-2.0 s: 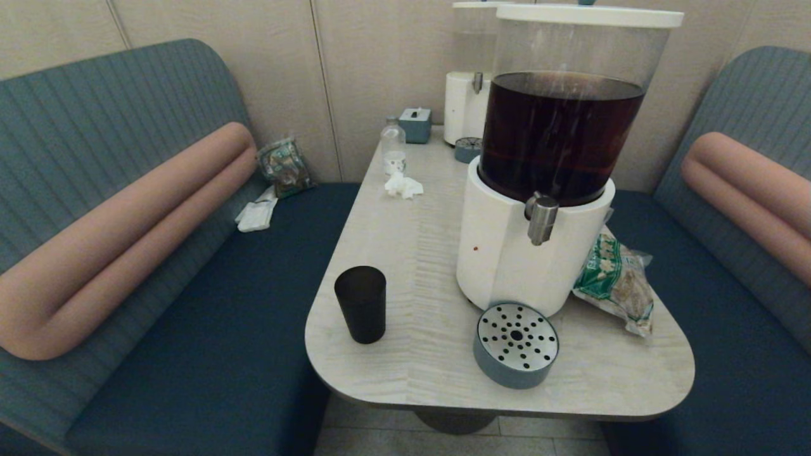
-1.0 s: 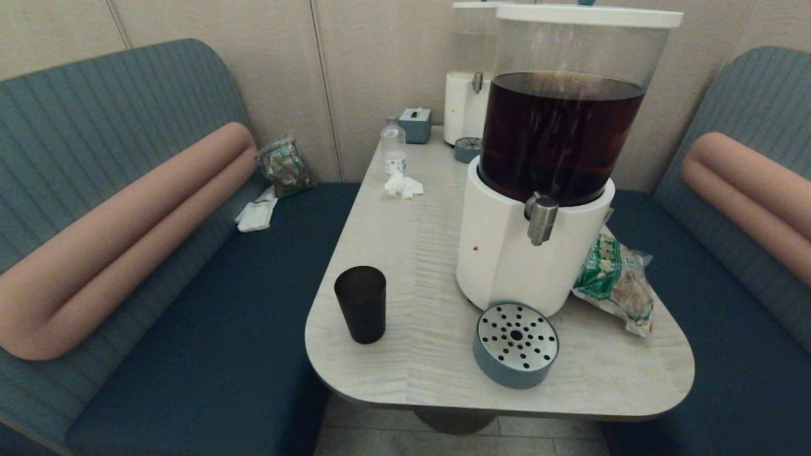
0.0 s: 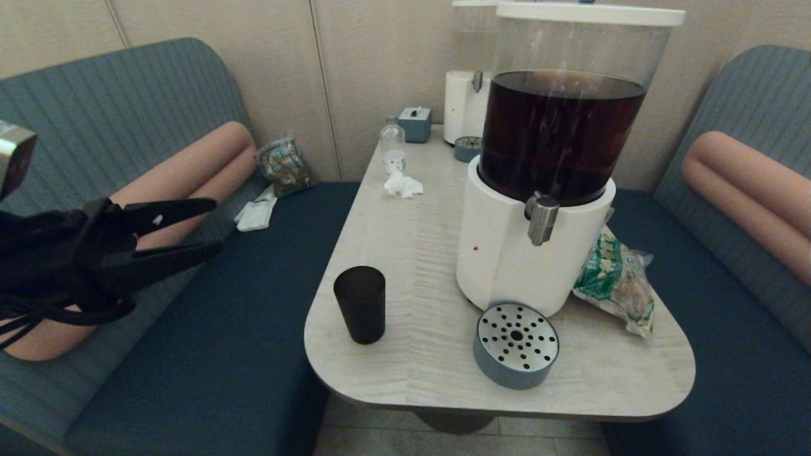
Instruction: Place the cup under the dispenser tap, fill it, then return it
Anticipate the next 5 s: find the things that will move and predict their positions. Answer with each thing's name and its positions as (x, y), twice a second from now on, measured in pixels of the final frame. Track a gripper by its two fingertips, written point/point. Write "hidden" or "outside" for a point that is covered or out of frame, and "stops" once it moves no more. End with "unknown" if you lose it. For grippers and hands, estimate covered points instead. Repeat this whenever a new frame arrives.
black cup: (362, 304) (362, 304) (362, 304) (362, 304) (362, 304) (363, 304) (369, 298) (375, 293) (400, 282) (465, 274) (498, 293)
robot's left gripper: (208, 199)/(210, 239) (230, 264)/(228, 312) (298, 283)/(291, 330) (341, 297)/(333, 344) (359, 291)/(357, 336) (380, 284)/(385, 327) (383, 288)/(386, 316) (380, 288)/(383, 315) (424, 270)/(430, 301) (491, 256)/(505, 284) (521, 285)/(535, 314)

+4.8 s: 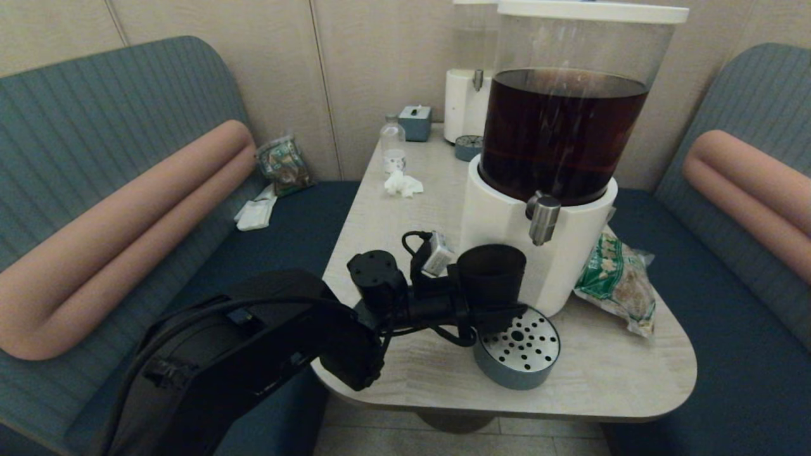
black cup: (490, 288) (511, 301) (519, 304) stops
robot's left gripper: (510, 275)/(524, 304) (527, 286)/(542, 315) (528, 291)/(543, 320) (525, 289)/(546, 330) (520, 293)/(543, 339) (504, 295)/(527, 343) (489, 292)/(510, 341) (476, 308)/(497, 362) (406, 276)/(430, 328) (200, 245)/(243, 270) (20, 273)/outside

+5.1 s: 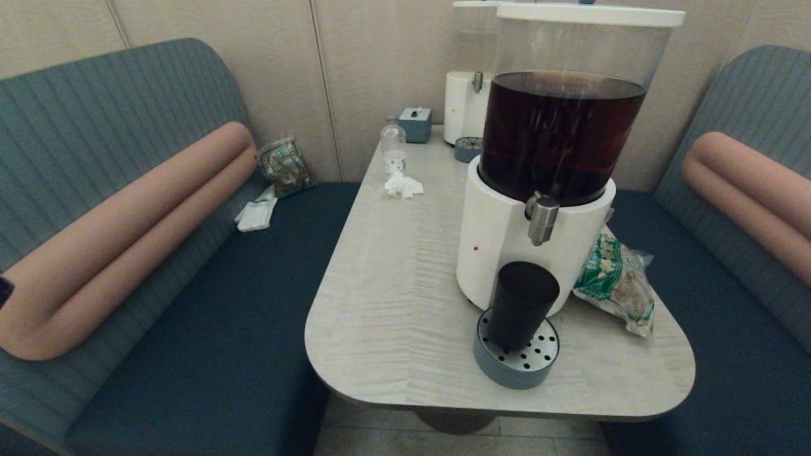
robot's right gripper: outside outside outside outside outside outside outside outside (745, 154)/(745, 155) (684, 156)/(683, 158) (657, 183)/(655, 184)

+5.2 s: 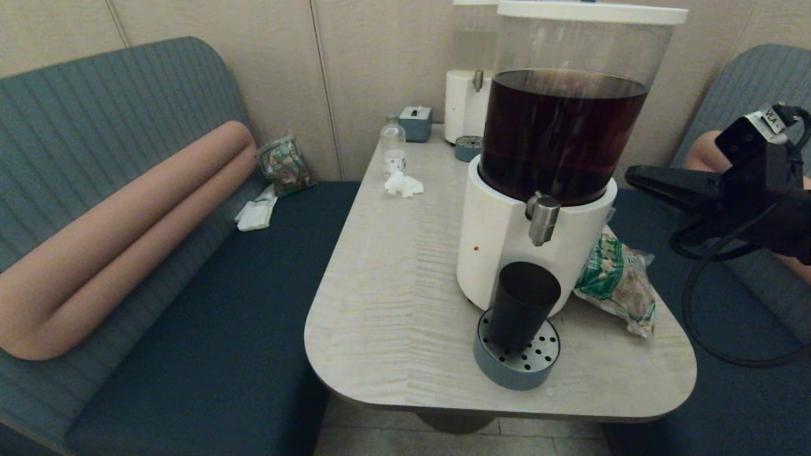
robot's right gripper: (638, 173)/(637, 174) (597, 180)/(596, 181) (585, 189)/(584, 190) (573, 195)/(572, 196) (566, 199)/(565, 200) (559, 196)/(559, 197) (550, 196)/(549, 197) (540, 197)/(539, 199) (543, 202)/(542, 203) (568, 194)/(567, 195) (608, 180)/(607, 182)

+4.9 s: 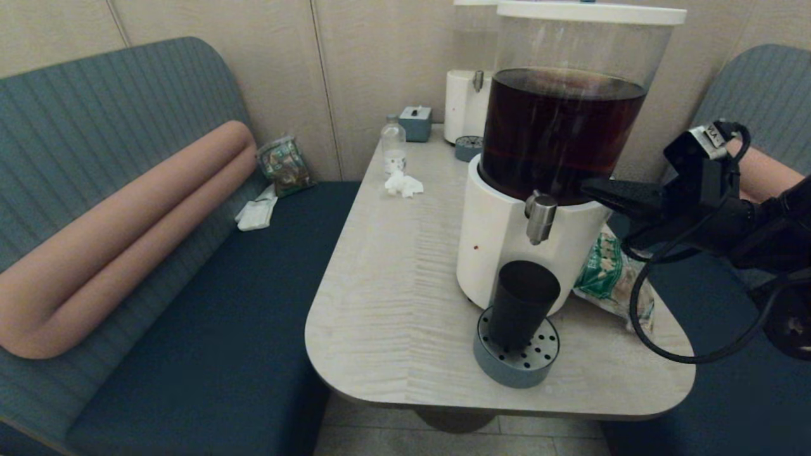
robot's right gripper: (594, 183)/(593, 184) (694, 174)/(692, 176) outside outside outside outside outside outside outside (706, 244)/(707, 244) (645, 210)/(645, 210)

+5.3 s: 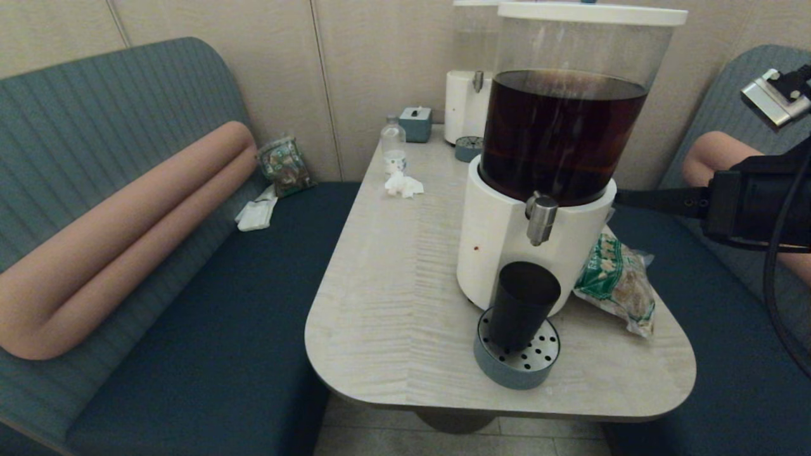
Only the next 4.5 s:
robot's right gripper: (625, 197)/(626, 197) (591, 182)/(592, 182) (563, 191)/(564, 191) (545, 199)/(546, 199) (538, 192)/(539, 192) (541, 193)/(541, 193) (532, 195)/(532, 195) (524, 194)/(525, 194) (524, 196)/(525, 196) (540, 193)/(541, 193)

